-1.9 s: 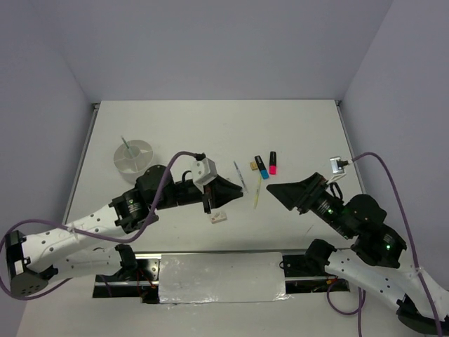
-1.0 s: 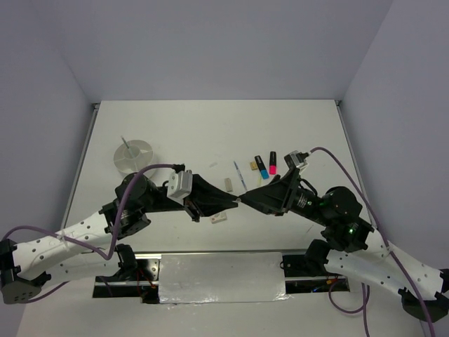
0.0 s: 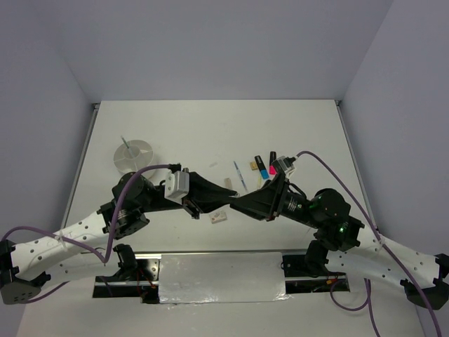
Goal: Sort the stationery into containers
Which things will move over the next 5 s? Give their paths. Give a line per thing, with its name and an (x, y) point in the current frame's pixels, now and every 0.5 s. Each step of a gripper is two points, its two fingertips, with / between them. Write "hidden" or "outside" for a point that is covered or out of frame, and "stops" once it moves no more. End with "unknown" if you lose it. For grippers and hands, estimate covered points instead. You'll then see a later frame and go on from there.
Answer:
robot's left gripper: (237, 194)/(237, 198) (236, 195)/(237, 199) (236, 196)/(236, 200) (234, 178)/(238, 206) (238, 176)/(240, 196) (242, 182)/(243, 193) (242, 184)/(243, 189) (245, 184)/(245, 188) (238, 181)/(238, 186) (239, 191)/(239, 195) (239, 192)/(240, 195)
robot's right gripper: (233, 199)/(229, 203) (232, 196)/(229, 200) (230, 196)/(228, 199) (234, 193)/(230, 195) (242, 191)/(236, 191) (240, 189)/(233, 189) (239, 187)/(233, 188) (248, 188)/(231, 188) (250, 187)/(248, 192) (235, 184)/(239, 185) (235, 190)/(238, 191)

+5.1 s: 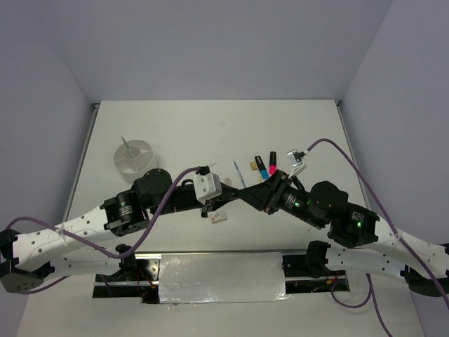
robot's left gripper: (238, 191)/(239, 194) (237, 190)/(239, 194) (229, 173)/(237, 199) (232, 183)/(237, 210) (235, 187)/(237, 202) (236, 191)/(237, 196) (236, 190)/(237, 194) (237, 190)/(237, 192) (238, 191)/(238, 193) (220, 173)/(221, 175) (178, 169)/(179, 169)
robot's right gripper: (234, 192)/(238, 192) (237, 191)/(237, 191) (241, 191)/(241, 191) (249, 187)/(249, 187) (244, 187)/(244, 187) (239, 189)/(239, 189) (239, 188)/(238, 188) (236, 189)/(236, 189) (247, 189)/(242, 185) (261, 177)/(279, 184) (257, 184)/(270, 186)

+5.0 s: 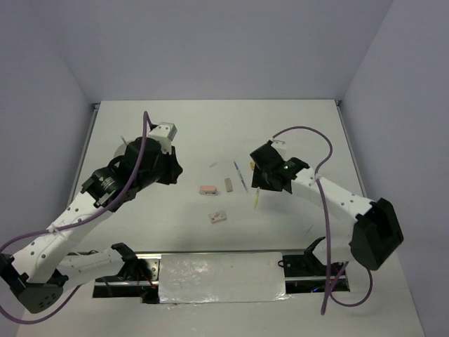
yellow highlighter pen: (257, 192) (257, 192) (260, 192) (247, 200) (234, 206) (231, 206) (227, 206) (224, 206) (221, 206) stops
robot's left gripper: (179, 168)/(181, 169) (171, 186)/(172, 187) (174, 188)/(175, 189) (180, 192)/(181, 192) (194, 174)/(195, 175) (194, 183)/(195, 183) (196, 185)/(196, 186) (198, 191)/(198, 192) stops
robot's right gripper: (257, 184)/(270, 186) (255, 190)/(264, 191) (258, 193)/(261, 193) (259, 197)/(259, 197) (239, 213)/(239, 213) (246, 207)/(246, 207) (234, 213)/(234, 213) (231, 209)/(231, 209) (228, 210)/(228, 210) stops

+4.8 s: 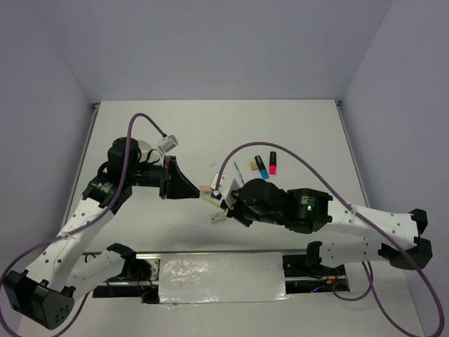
yellow highlighter pen: (218, 205) (218, 205) (220, 204) (220, 204) (218, 203) (218, 202) (216, 201) (215, 200) (213, 199) (212, 196) (214, 191)
robot's left gripper: (199, 193)/(199, 194) (199, 192)/(199, 193) (200, 191)/(200, 191) (199, 190)/(200, 191) (199, 191)/(199, 192) (199, 190)/(199, 191) (200, 191)/(200, 192) (201, 194)/(201, 195) (205, 197)/(205, 198) (206, 193)/(207, 198) (200, 175)/(204, 189)
robot's right gripper: (226, 209)/(226, 209) (226, 209)/(226, 209) (228, 208)/(228, 208) (228, 207)/(228, 207) (227, 207)/(227, 207) (227, 207)/(227, 207) (226, 205)/(226, 205) (224, 203)/(224, 203) (228, 201)/(228, 201) (225, 198)/(225, 198) (218, 194)/(218, 194)

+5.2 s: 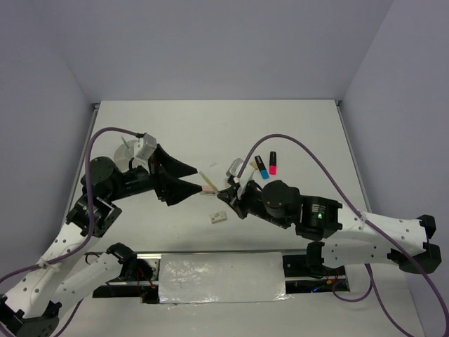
yellow highlighter pen: (215, 190) (211, 194) (205, 194) (203, 195) (206, 195) (206, 194) (207, 192) (206, 191) (205, 185) (204, 177) (206, 175)
robot's left gripper: (197, 170)/(202, 187) (200, 166)/(202, 183) (207, 181)/(206, 191) (211, 188)/(210, 190) (214, 179)/(212, 197) (206, 161)/(207, 172) (208, 169)/(208, 169) (203, 169)/(203, 169) (202, 164)/(202, 164) (198, 157)/(198, 157) (181, 144)/(194, 155)
robot's right gripper: (219, 193)/(219, 193) (212, 197)/(212, 197) (205, 197)/(205, 197) (201, 203)/(203, 197) (195, 201)/(196, 200) (196, 201)/(197, 199) (196, 197)/(197, 195) (198, 191)/(200, 189) (198, 184)/(199, 182) (195, 178)/(197, 176) (199, 172)/(200, 170)

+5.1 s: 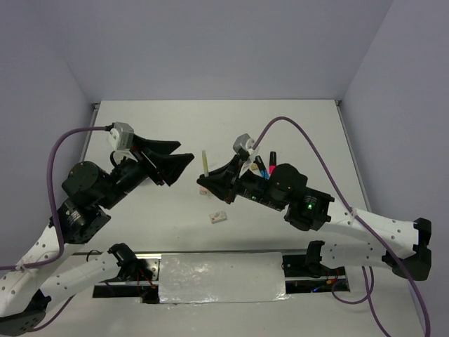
yellow highlighter pen: (207, 175) (206, 176) (192, 162) hidden hidden hidden hidden hidden hidden (128, 148) (128, 148)
robot's left gripper: (181, 143)/(194, 154) (208, 156)/(213, 163) (200, 147)/(202, 148) (126, 128)/(128, 126) (116, 124)/(117, 123) (110, 137)/(126, 126) (115, 113)/(139, 100) (141, 147)/(166, 145) (175, 163)/(194, 165) (187, 164)/(208, 156) (198, 164)/(206, 144)
robot's right gripper: (198, 178)/(199, 177) (198, 181)/(199, 179) (200, 184)/(219, 165) (234, 187)/(253, 176) (230, 197)/(248, 185) (228, 199)/(246, 187) (236, 186)/(252, 180) (240, 174)/(249, 172) (245, 179)/(254, 177) (253, 181)/(263, 179) (265, 180)/(276, 180)

